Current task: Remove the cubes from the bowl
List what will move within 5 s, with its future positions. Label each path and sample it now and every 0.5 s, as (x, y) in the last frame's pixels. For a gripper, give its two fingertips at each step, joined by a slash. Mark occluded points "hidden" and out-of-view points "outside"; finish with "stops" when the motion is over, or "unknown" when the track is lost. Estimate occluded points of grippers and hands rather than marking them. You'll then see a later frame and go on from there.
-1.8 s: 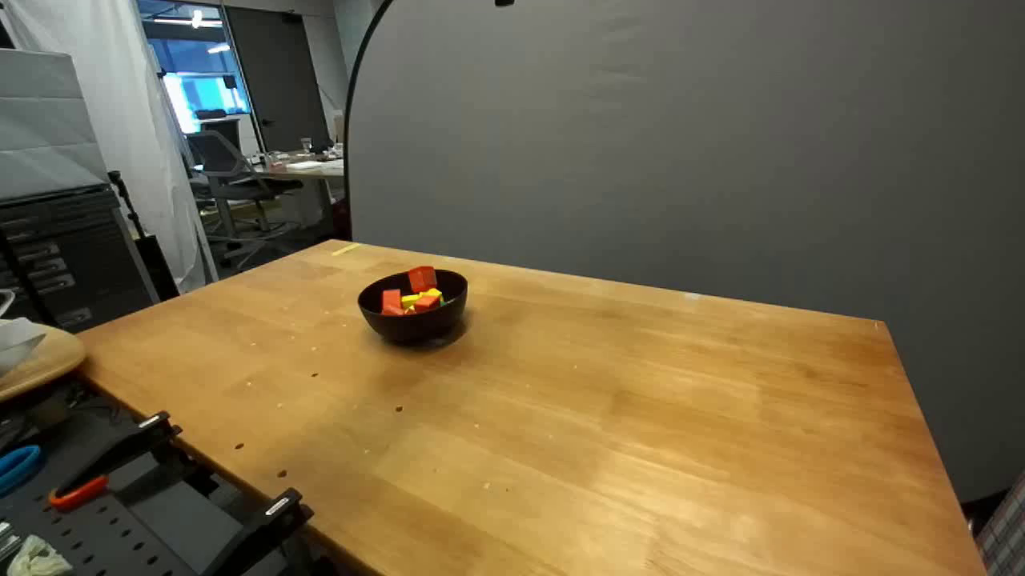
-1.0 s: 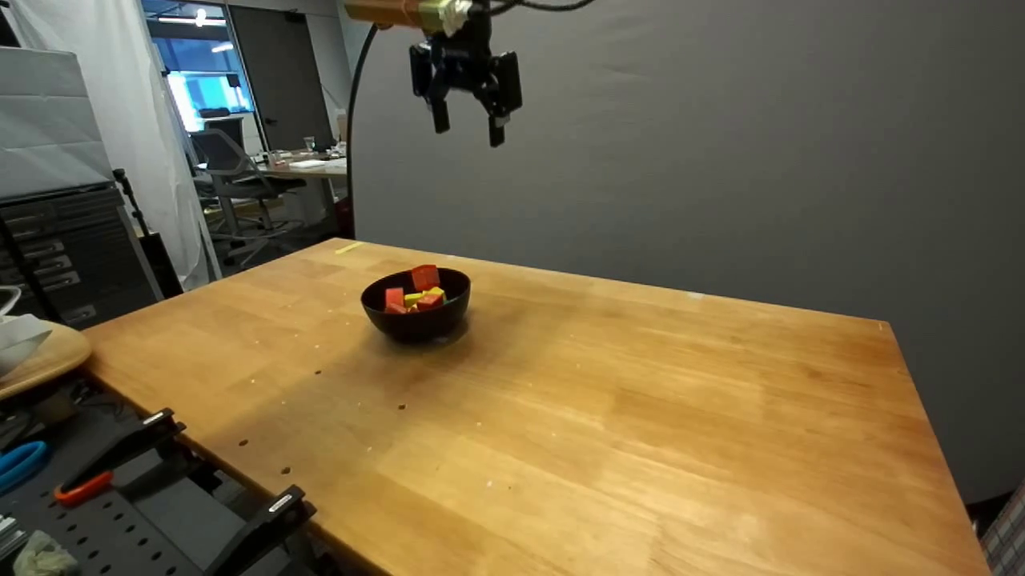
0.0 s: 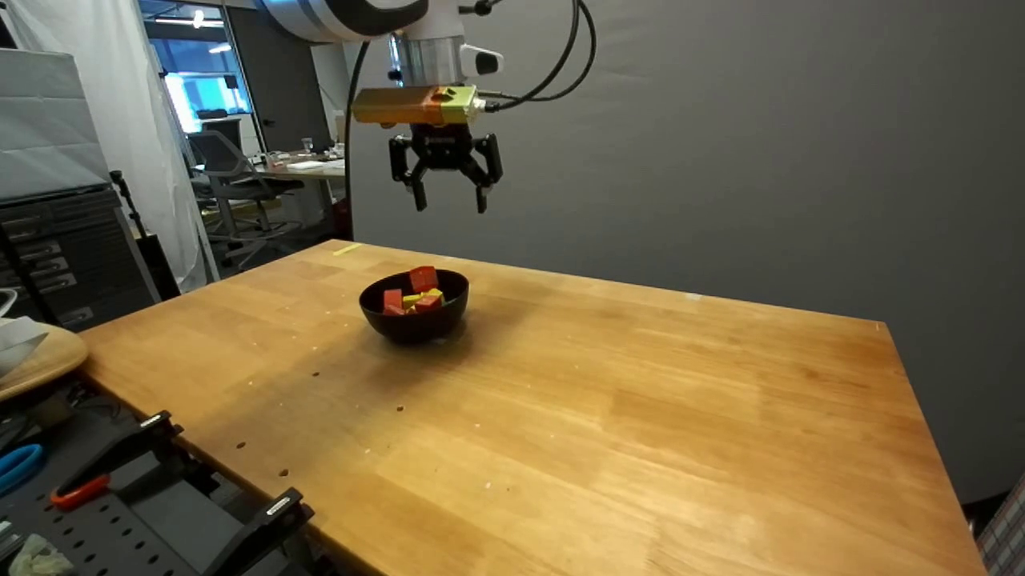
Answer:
red cube: (423, 280) (423, 280) (423, 280) (423, 280) (423, 274) (423, 269) (346, 229) (310, 260) (319, 290) stops
gripper: (481, 211)/(425, 210) (452, 239)/(399, 236) (448, 267)/(397, 264) (441, 277)/(391, 274) (442, 285)/(409, 283) (438, 278)/(417, 275) (361, 218)/(339, 216) (317, 269)/(295, 266) (337, 285)/(307, 279) (390, 224)/(346, 219) (462, 236)/(411, 241)

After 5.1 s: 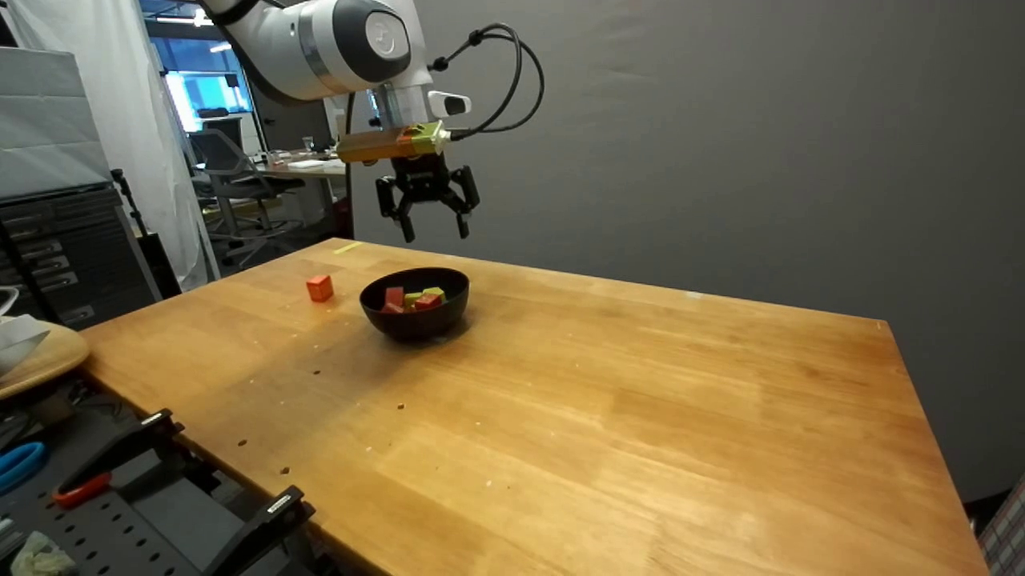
yellow block: (432, 299) (432, 299) (432, 299) (432, 296) (431, 292) (421, 250) (383, 235) (380, 275) stops
gripper: (463, 238)/(412, 243) (460, 255)/(411, 256) (461, 289)/(415, 283) (455, 303)/(415, 296) (444, 300)/(422, 297) (432, 236)/(410, 235) (388, 238)/(366, 238) (393, 274)/(368, 274) (411, 214)/(363, 216) (461, 224)/(411, 221) (450, 254)/(402, 244)

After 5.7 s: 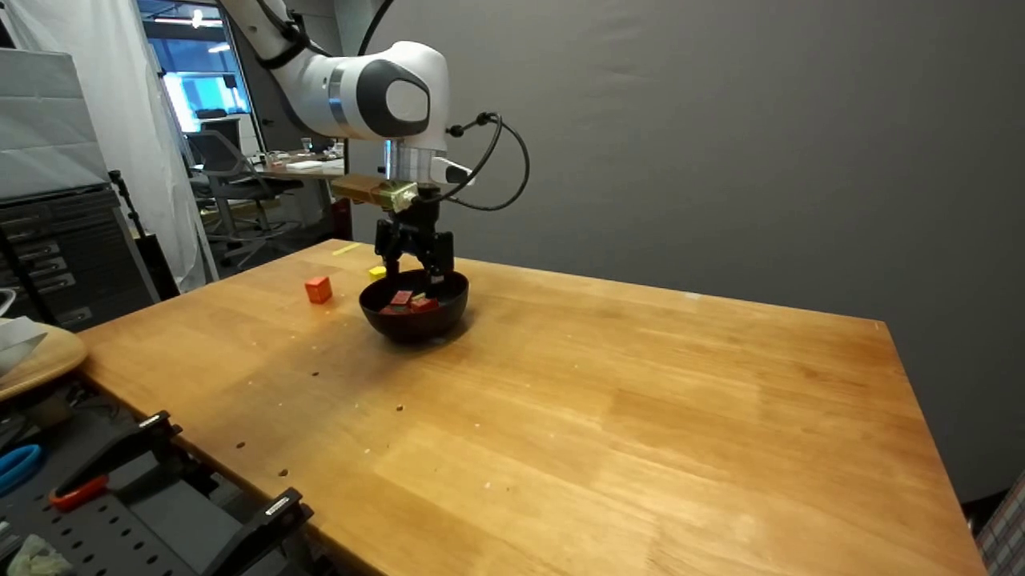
flat orange-red block: (424, 304) (420, 306) (418, 306) (420, 304) (442, 272) (471, 291) (485, 341) (481, 390) stops
gripper: (432, 298)/(395, 285) (435, 301)/(403, 292) (432, 308)/(402, 300) (429, 317)/(413, 312) (441, 294)/(430, 290) (481, 286)/(471, 279) (472, 370)/(464, 358) (471, 325)/(444, 306) (469, 226)/(426, 218) (464, 265)/(420, 251) (447, 284)/(419, 274)

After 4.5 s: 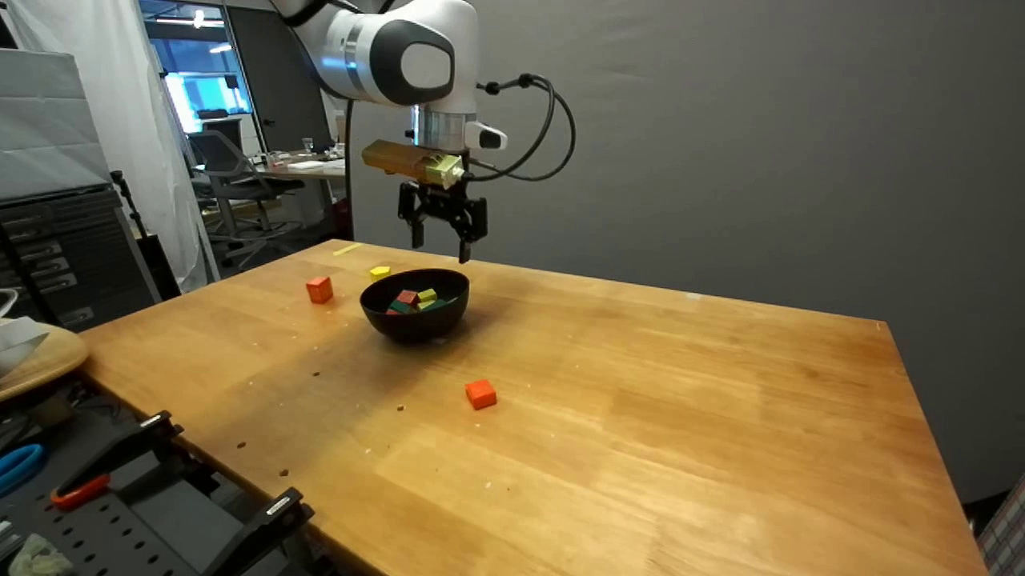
green cube: (436, 309) (436, 309) (436, 309) (435, 309) (433, 309) (434, 312) (469, 253) (497, 256) (522, 282) (546, 309) (548, 310)
gripper: (463, 262)/(419, 249) (450, 283)/(420, 273) (438, 299)/(403, 285) (438, 316)/(417, 304) (453, 318)/(427, 303) (448, 314)/(436, 308) (468, 261)/(455, 257) (542, 218)/(527, 215) (546, 288)/(529, 282) (554, 274)/(515, 262) (492, 235)/(452, 224)

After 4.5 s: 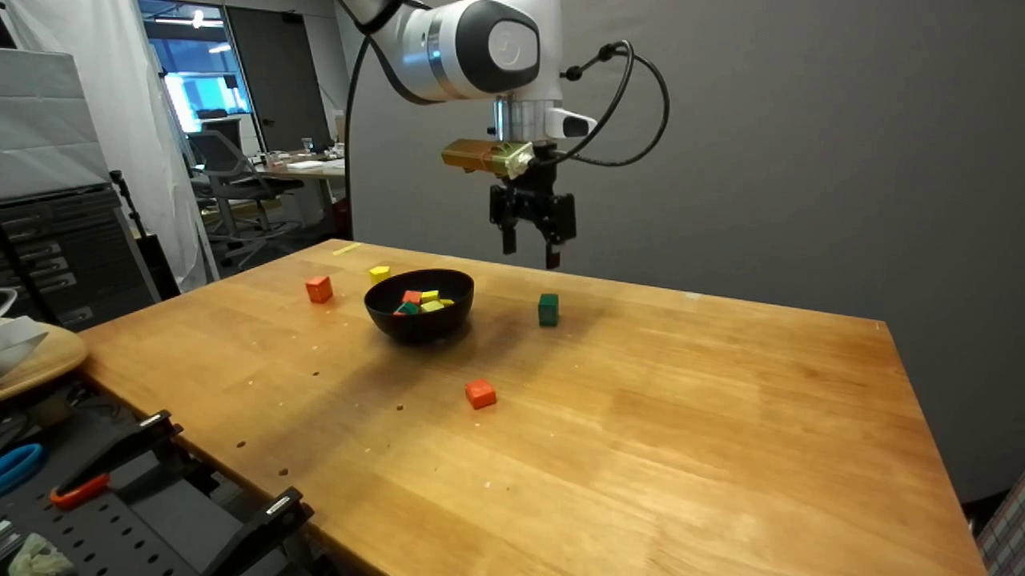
gripper: (553, 269)/(512, 256) (488, 236)/(447, 225) (446, 274)/(415, 264) (437, 293)/(413, 285) (435, 306)/(412, 296) (426, 307)/(420, 304) (433, 274)/(431, 274) (429, 265)/(406, 260) (439, 300)/(398, 289) (436, 320)/(396, 309) (433, 315)/(398, 308)

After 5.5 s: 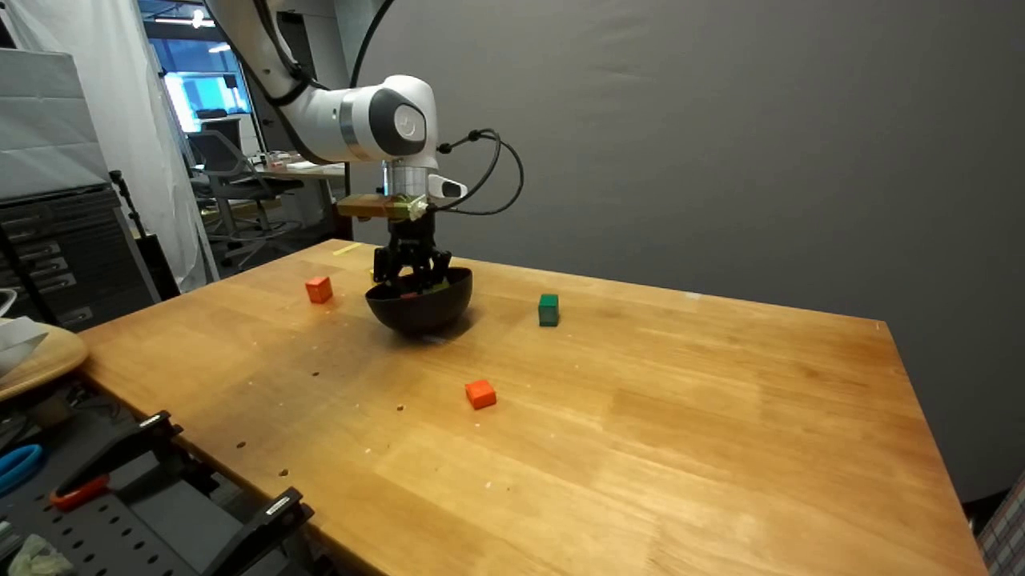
red cube: (408, 296) (413, 298) (415, 299) (415, 299) (415, 299) (413, 299) (411, 287) (397, 262) (347, 267) (293, 315) (259, 354)
gripper: (424, 311)/(406, 309) (428, 291)/(425, 290) (440, 257)/(427, 256) (434, 295)/(402, 285) (435, 306)/(412, 295) (426, 312)/(405, 301) (426, 286)/(414, 281) (414, 257)/(401, 252) (361, 249)/(346, 246) (307, 311)/(290, 307) (308, 328)/(269, 320)

